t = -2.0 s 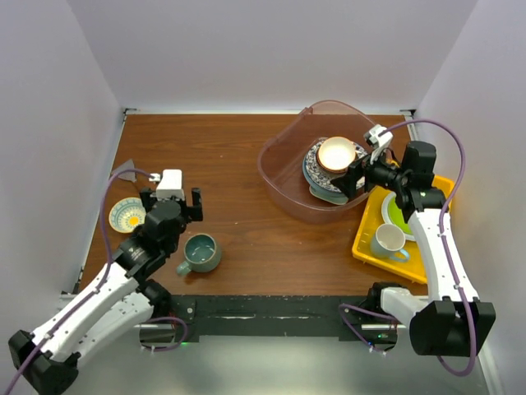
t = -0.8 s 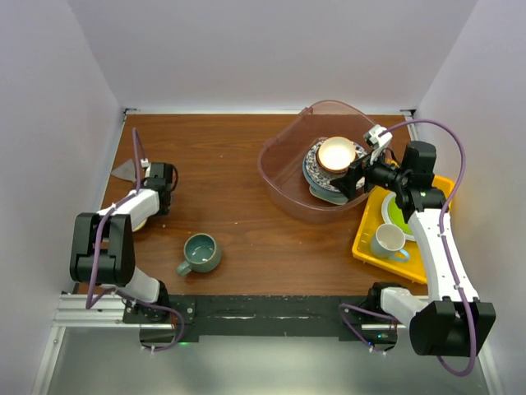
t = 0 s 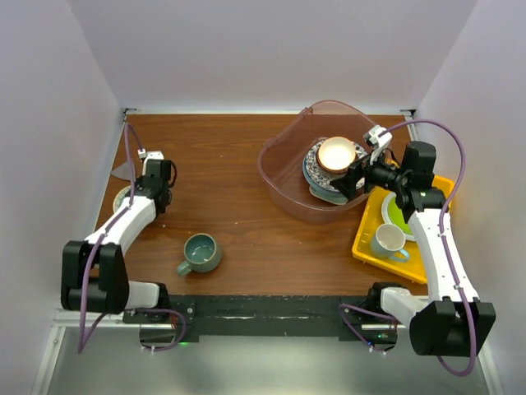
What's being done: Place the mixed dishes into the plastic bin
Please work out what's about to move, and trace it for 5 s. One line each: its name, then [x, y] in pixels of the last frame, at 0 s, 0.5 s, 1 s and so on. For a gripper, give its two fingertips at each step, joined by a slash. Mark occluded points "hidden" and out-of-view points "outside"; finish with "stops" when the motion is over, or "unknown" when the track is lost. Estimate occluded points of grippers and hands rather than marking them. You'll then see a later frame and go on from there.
yellow and teal patterned bowl: [131, 202] [150, 192] hidden hidden [215, 197] [222, 197] [224, 200] [233, 204] [251, 208] [270, 211] [282, 198]
robot's left gripper: [149, 201]/[151, 201] [168, 195]/[169, 195] [196, 195]/[198, 195] [215, 200]/[216, 201] [227, 206]/[228, 207] [232, 209]/[233, 210] [235, 214]/[236, 215] [242, 220]/[243, 222] [263, 233]/[264, 234] [281, 230]/[282, 232] [281, 221]/[282, 223]
robot's right gripper: [331, 182]/[350, 165] [331, 182]/[350, 165] [331, 182]/[349, 166] [330, 183]/[348, 166] [329, 185]/[345, 167] [327, 188]/[341, 169] [326, 189]/[340, 170] [326, 190]/[338, 172] [305, 194]/[315, 174] [275, 210]/[285, 187] [279, 194]/[280, 192]

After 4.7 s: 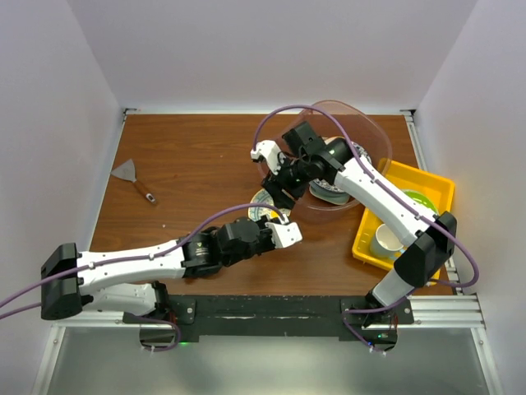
yellow and teal patterned bowl: [270, 207] [291, 190] [321, 171] [342, 150] [342, 143] [339, 147] [337, 151] stops
robot's left gripper: [280, 225]/[281, 227] [275, 210]/[283, 227] [242, 193]/[264, 221] [196, 189]/[224, 208] [193, 191]/[222, 208] [192, 190]/[221, 207] [192, 190]/[221, 207] [190, 189]/[220, 205] [195, 198]/[224, 212] [196, 206]/[226, 215] [195, 214]/[224, 221]
robot's right gripper: [277, 206]/[285, 190] [281, 188]/[281, 188] [334, 158]/[334, 158] [360, 140]/[360, 140] [353, 140]/[354, 140] [353, 140]/[356, 139] [351, 138]/[362, 136] [344, 156]/[369, 144] [334, 178]/[353, 161] stops

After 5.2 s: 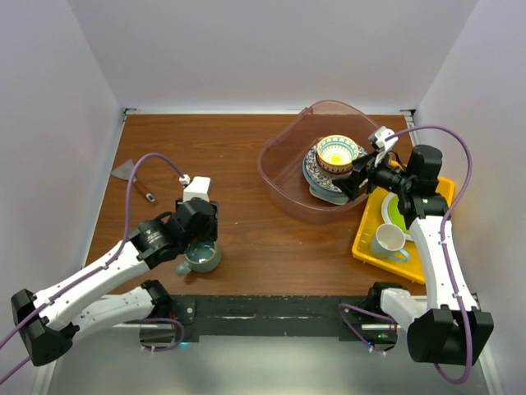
dark teal mug: [201, 253] [201, 253] [200, 253] [203, 247] [221, 229] [253, 198] [282, 169] [295, 162] [292, 174] [290, 183] [289, 186]
robot's left gripper: [197, 222]/[215, 224] [175, 247]/[197, 238] [180, 254]/[185, 250] [181, 253]/[182, 252] [199, 231]/[201, 231] [234, 193]/[236, 194] [269, 151]/[271, 152] [286, 144]/[288, 145] [288, 158]/[289, 159] [284, 174]/[285, 175] [279, 158]/[291, 173]
robot's right gripper: [333, 180]/[352, 162] [333, 181]/[351, 163] [332, 181]/[351, 163] [332, 182]/[351, 163] [332, 182]/[351, 164] [333, 182]/[351, 164] [334, 181]/[354, 163] [340, 176]/[363, 162] [342, 174]/[366, 161] stops

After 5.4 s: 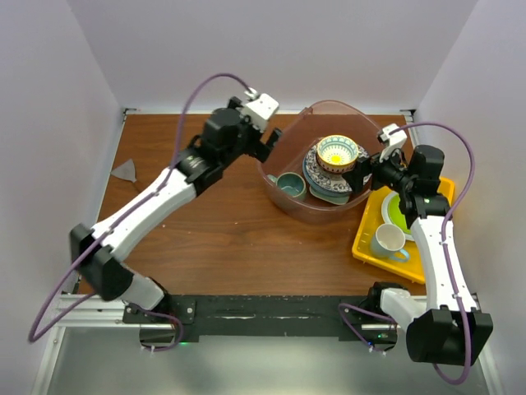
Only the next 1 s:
robot's left gripper: [247, 120]/[273, 140] [182, 167]/[215, 179] [169, 183]/[201, 189]
robot's right gripper: [343, 174]/[368, 161] [339, 177]/[361, 162] [361, 155]/[391, 148]

